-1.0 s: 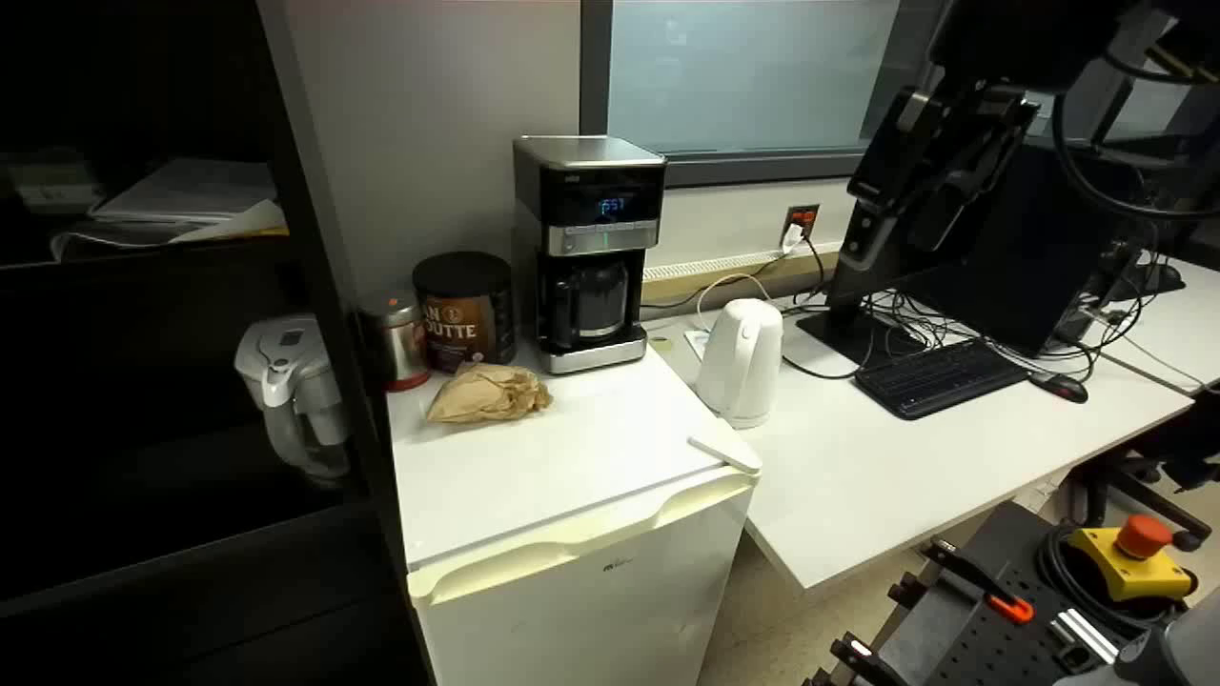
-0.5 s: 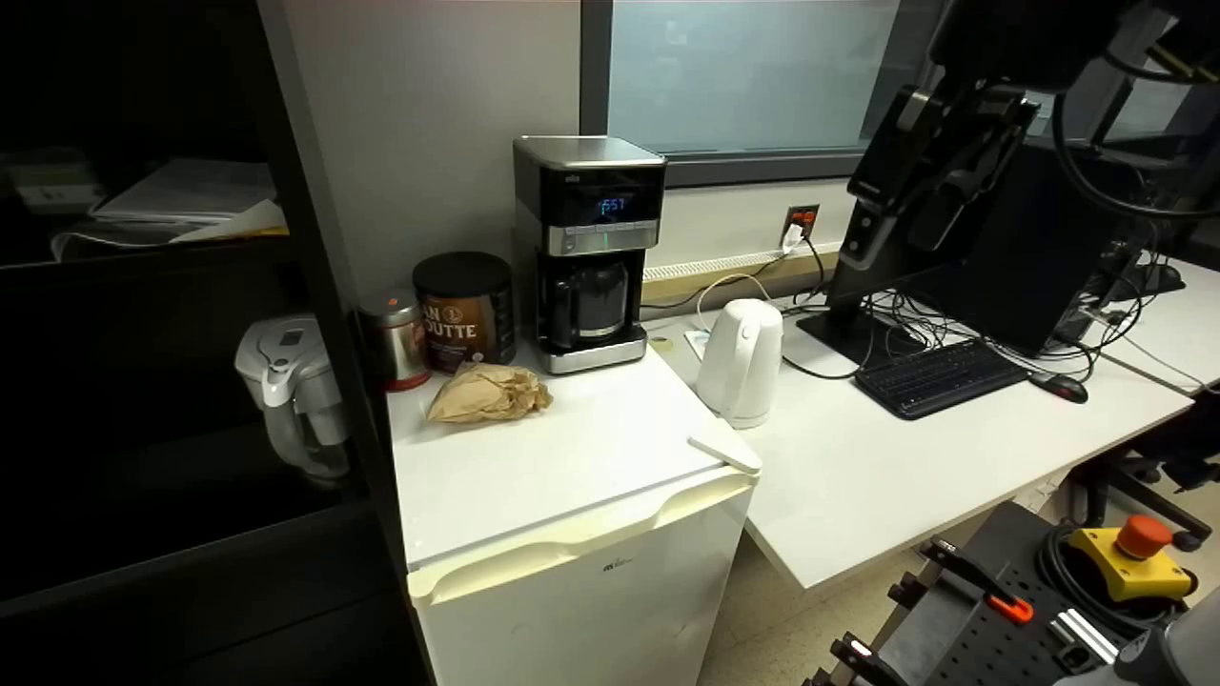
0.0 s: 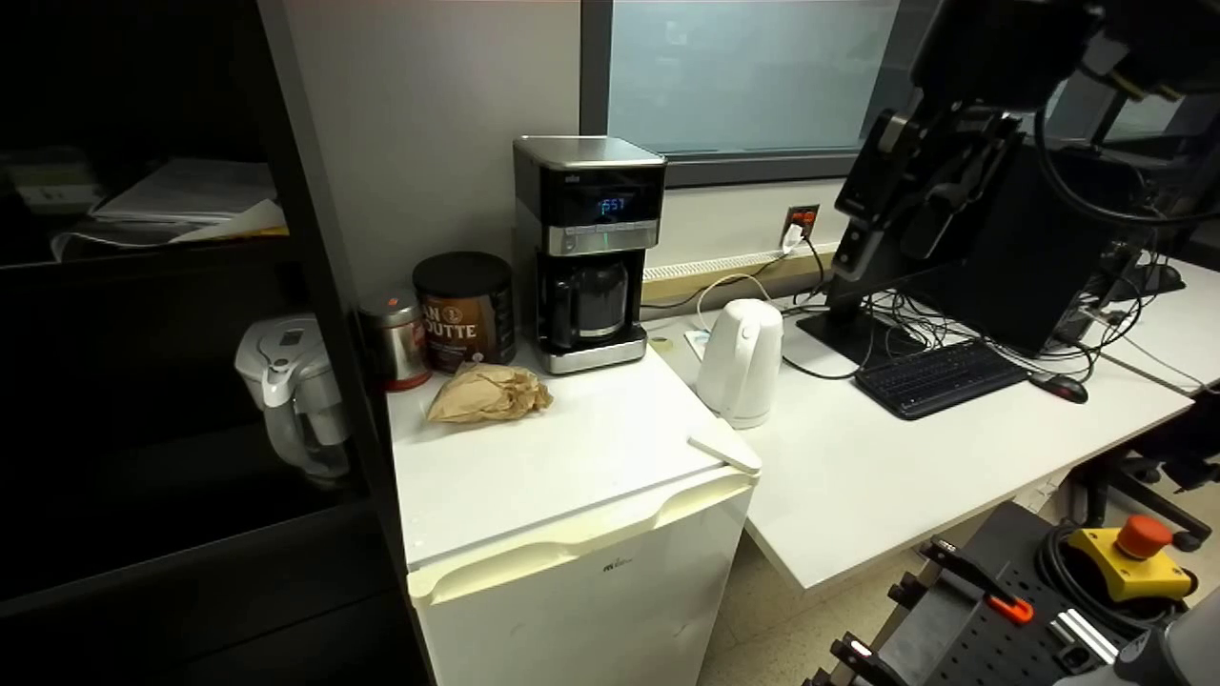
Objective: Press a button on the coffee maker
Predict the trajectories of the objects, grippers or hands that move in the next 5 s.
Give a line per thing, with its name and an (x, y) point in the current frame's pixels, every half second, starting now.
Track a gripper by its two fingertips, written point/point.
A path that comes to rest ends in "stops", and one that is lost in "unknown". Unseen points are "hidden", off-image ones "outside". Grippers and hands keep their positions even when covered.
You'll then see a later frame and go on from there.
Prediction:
gripper: (909, 251)/(845, 271) (867, 273)/(810, 299) (839, 260)/(790, 289) (802, 235)/(762, 277) (741, 222)/(718, 262) (673, 221)/(667, 233) (636, 216)/(636, 217) (617, 231)/(616, 231) (605, 237)/(605, 238) (593, 237)/(593, 237) (581, 243)/(581, 244)

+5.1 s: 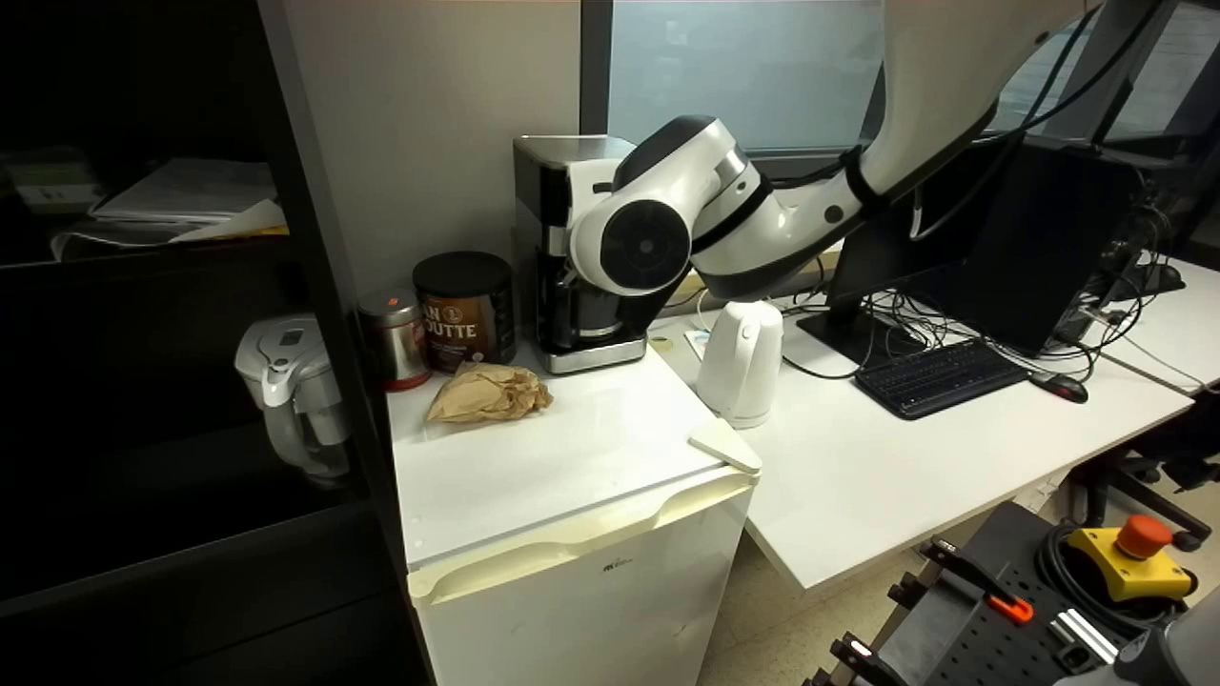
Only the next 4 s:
gripper: (580, 243)/(580, 244) (573, 245)/(573, 246) (570, 244)/(570, 245) (570, 245)/(570, 246) (571, 246)/(571, 246) (584, 241)/(583, 241) (603, 240)/(603, 240) (619, 245)/(619, 245) (675, 286)/(675, 286)

